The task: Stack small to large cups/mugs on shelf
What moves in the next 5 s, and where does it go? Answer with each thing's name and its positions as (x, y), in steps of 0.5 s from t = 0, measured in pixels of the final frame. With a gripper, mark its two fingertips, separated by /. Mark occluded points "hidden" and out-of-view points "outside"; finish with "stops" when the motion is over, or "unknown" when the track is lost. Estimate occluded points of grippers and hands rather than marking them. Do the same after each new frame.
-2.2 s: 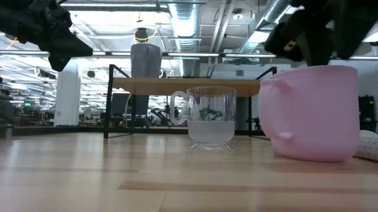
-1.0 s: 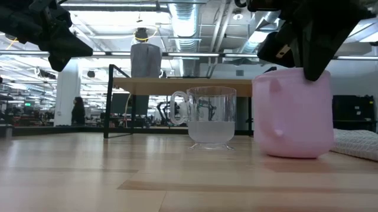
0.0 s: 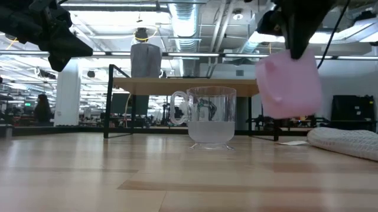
pink mug: (289, 84) (256, 55) (226, 48) (207, 46) (201, 52) (194, 56) (192, 59) (192, 61) (191, 64) stops
robot's right gripper: (294, 60)/(293, 60) (260, 35)/(260, 36) (229, 33)/(229, 33) (209, 31)/(209, 31) (204, 37)/(203, 37) (196, 43)/(196, 43) (194, 44)/(194, 44) (193, 45)/(193, 45) (191, 50)/(191, 50) (190, 54)/(190, 55) (191, 55)/(190, 56)

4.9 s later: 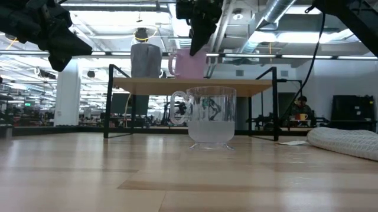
robot's right gripper: (191, 55)/(190, 56) (189, 50)/(189, 51) (188, 50)/(187, 51) (188, 49)/(187, 51) (189, 47)/(187, 49) outside/(193, 1) outside (208, 12)/(203, 24) (214, 54)/(210, 62) (212, 67)/(207, 75) (210, 93)/(207, 97)

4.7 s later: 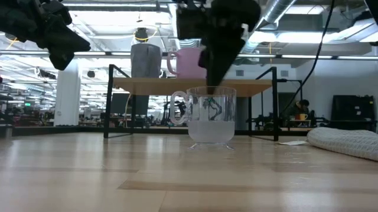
clear glass mug: (207, 117) (207, 117) (207, 117) (207, 117) (207, 117) (208, 116) (210, 116) (212, 103) (211, 82) (210, 61) (216, 54)
robot's right gripper: (213, 87)/(210, 93) (210, 94)/(207, 98) (208, 92)/(206, 96) (207, 92)/(205, 96) (207, 90)/(205, 95) (207, 88)/(204, 93) (208, 99)/(206, 105) (204, 99)/(204, 100) (210, 96)/(210, 96) (214, 68)/(214, 68) (220, 30)/(220, 30)

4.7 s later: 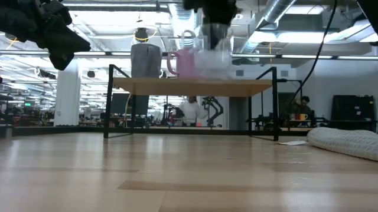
clear glass mug: (210, 53) (220, 55) (230, 57) (237, 61) (232, 68) stops
robot's left gripper: (89, 48)/(88, 45) (89, 48)/(89, 45) (90, 49)/(89, 47) (90, 49)/(89, 47) (90, 49)/(89, 47) (90, 49)/(89, 47) (90, 49)/(89, 47) (90, 49)/(90, 47) (90, 49)/(90, 47) (90, 48)/(90, 46) (90, 39)/(89, 36)
robot's right gripper: (210, 50)/(210, 50) (230, 28)/(230, 28) (235, 50)/(235, 50) (238, 57)/(238, 57) (233, 66)/(233, 66) (233, 66)/(233, 67) (233, 65)/(233, 67) (226, 53)/(228, 57) (222, 26)/(223, 32) outside outside

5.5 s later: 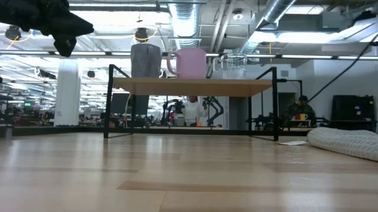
robot's left gripper: (93, 29)/(92, 27) (96, 36)/(96, 34) (94, 44)/(94, 42) (95, 52)/(95, 51) (97, 70)/(97, 69) (100, 82)/(101, 81) stops
robot's right gripper: outside outside (267, 18)/(267, 27) (276, 33)/(277, 41) (283, 48)/(284, 55) (287, 62)/(288, 69) (287, 69)/(289, 74) (286, 73)/(289, 79) stops

